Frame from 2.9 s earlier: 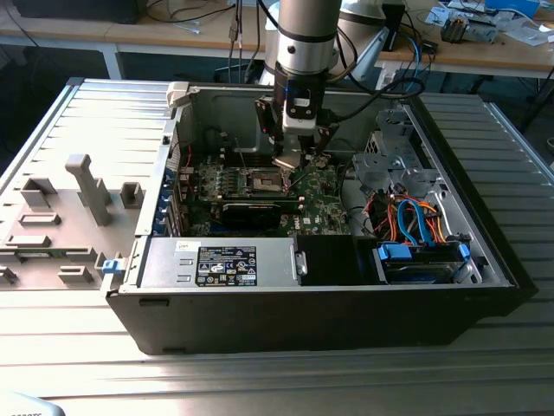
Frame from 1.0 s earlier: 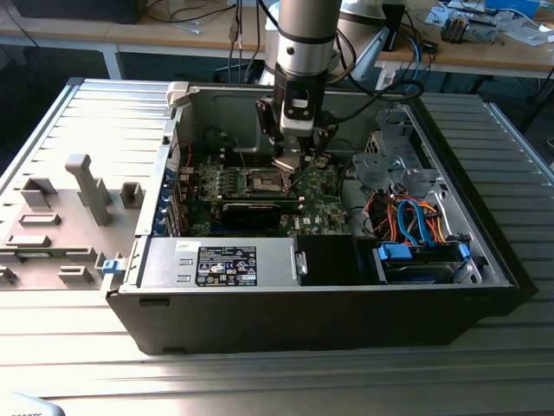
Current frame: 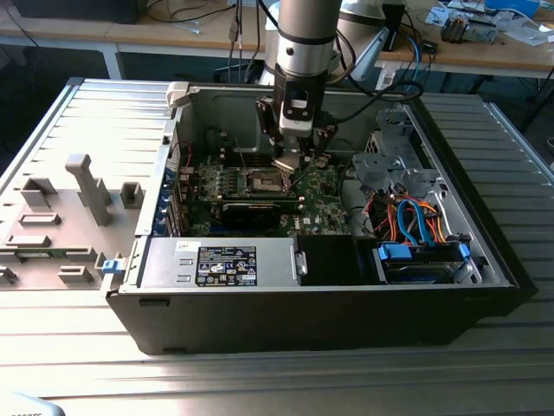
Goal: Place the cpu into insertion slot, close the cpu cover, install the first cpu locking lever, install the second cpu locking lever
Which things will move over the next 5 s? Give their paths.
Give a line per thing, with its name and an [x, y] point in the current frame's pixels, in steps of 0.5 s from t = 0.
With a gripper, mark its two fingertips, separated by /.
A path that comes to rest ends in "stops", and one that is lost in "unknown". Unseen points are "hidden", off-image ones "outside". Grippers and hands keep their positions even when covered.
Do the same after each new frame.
silver CPU chip: [288, 161] [288, 161] [288, 161] [286, 161] [285, 161] [280, 161] [275, 161] [272, 162] stops
gripper: [301, 168]/[280, 158] [300, 168]/[279, 158] [300, 168]/[279, 158] [299, 168]/[278, 157] [296, 167]/[276, 157] [291, 167]/[271, 156] [287, 167]/[268, 156] [284, 168]/[264, 157] stops

